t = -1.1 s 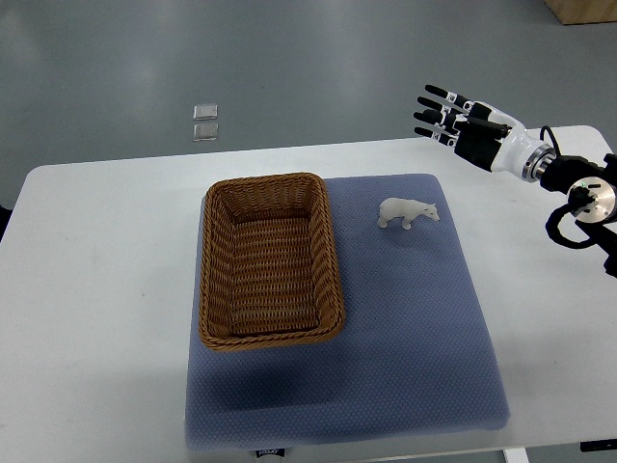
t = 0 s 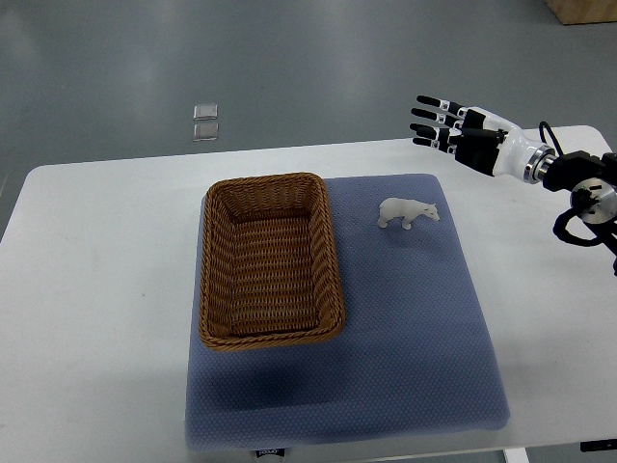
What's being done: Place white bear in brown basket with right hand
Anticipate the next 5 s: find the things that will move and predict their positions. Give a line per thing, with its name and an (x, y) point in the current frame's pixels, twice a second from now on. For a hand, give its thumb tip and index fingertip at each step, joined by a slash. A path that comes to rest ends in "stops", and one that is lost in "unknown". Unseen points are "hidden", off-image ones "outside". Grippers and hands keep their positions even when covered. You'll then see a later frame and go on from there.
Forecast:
white toy bear: (408, 212) (408, 212) (408, 212) (408, 212) (408, 212) (408, 212) (408, 212) (406, 209) (403, 206) (384, 189) (349, 159)
black and white robot hand: (449, 138)/(417, 98) (409, 170)/(393, 111) (407, 197)/(373, 140) (403, 225)/(367, 170) (403, 228)/(367, 175) (405, 228)/(371, 181) (406, 228)/(376, 188) (404, 223)/(380, 191) (401, 217)/(384, 193) (382, 200)/(365, 178) (350, 171)/(329, 149)

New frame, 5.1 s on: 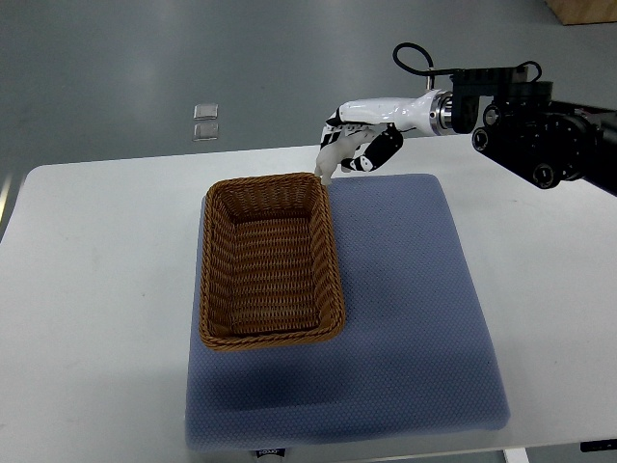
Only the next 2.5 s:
white toy bear: (342, 153) (278, 200) (265, 231) (274, 238) stops
black and white robot hand: (343, 165)/(322, 144) (283, 210)/(254, 192) (272, 238)/(223, 211) (270, 210)/(216, 156) (303, 166)/(285, 104) (377, 139)/(362, 96)

